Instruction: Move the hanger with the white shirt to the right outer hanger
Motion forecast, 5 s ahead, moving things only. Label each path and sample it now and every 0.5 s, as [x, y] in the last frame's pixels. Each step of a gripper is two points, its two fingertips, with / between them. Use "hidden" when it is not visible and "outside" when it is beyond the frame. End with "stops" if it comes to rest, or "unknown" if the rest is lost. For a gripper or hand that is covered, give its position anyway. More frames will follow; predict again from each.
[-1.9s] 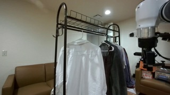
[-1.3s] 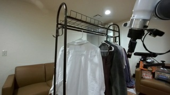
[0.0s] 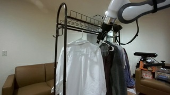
white shirt on white hanger: [80, 69] [82, 69] [82, 69] [82, 69] [82, 69] [82, 69] [84, 68] [81, 66] [81, 66] [90, 66] [91, 67]
gripper: [102, 40]/[98, 43] [99, 41]/[94, 43] [98, 43]/[93, 44] [94, 45]/[90, 46] [92, 46]/[90, 47] [91, 47]/[91, 47] [89, 44]/[89, 44] [86, 41]/[86, 41] [87, 42]/[86, 42] [91, 38]/[90, 38] [92, 36]/[91, 36]

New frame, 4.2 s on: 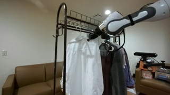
white shirt on white hanger: [83, 66] [93, 66] [90, 69] [83, 69] [90, 68] [89, 68] [84, 69] [89, 69] [89, 69] [85, 69] [89, 69]
gripper: [88, 41]/[88, 41] [92, 37]/[91, 37] [92, 36]/[91, 36] [92, 37]/[91, 37] [94, 40]/[90, 41] [96, 39]/[91, 39] [96, 41]/[91, 41] [95, 44]/[90, 44] [95, 46]/[90, 46] [93, 47]/[90, 47] [91, 47]/[91, 47]

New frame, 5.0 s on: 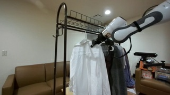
white shirt on white hanger: [89, 69] [91, 67] [93, 65] [92, 65] [89, 67] [88, 65] [89, 63] [90, 66] [94, 71] [98, 77] [100, 83]
gripper: [91, 47]/[91, 47] [91, 42]/[90, 42] [94, 36]/[93, 35] [91, 38]/[90, 38] [89, 39]/[89, 39] [89, 36]/[88, 36] [88, 35]/[88, 34] [91, 31]/[91, 31] [95, 42]/[95, 42] [97, 55]/[97, 55] [97, 56]/[97, 56]

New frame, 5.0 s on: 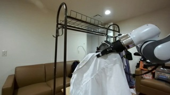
white shirt on white hanger: [100, 83] [99, 85] [91, 82] [77, 75] [74, 75] [70, 74] [66, 74] [64, 74] [63, 74] [63, 76] [64, 77]
gripper: [97, 56]/[97, 56] [99, 64]/[99, 64] [93, 46]/[93, 46] [81, 36]/[81, 36] [79, 39]/[79, 39] [71, 36]/[71, 36] [70, 43]/[69, 43] [68, 45]/[68, 45] [67, 41]/[66, 40] [66, 44]/[65, 44] [68, 47]/[67, 46]

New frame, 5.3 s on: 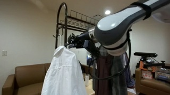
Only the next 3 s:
white shirt on white hanger: [64, 78] [57, 78] [58, 78] [62, 78] stops
gripper: [68, 47]/[65, 45] [75, 49]/[69, 44] [91, 58]/[87, 55] [92, 59]/[88, 56] [98, 68]/[95, 69] [116, 75]/[114, 81] [126, 77]/[123, 83]

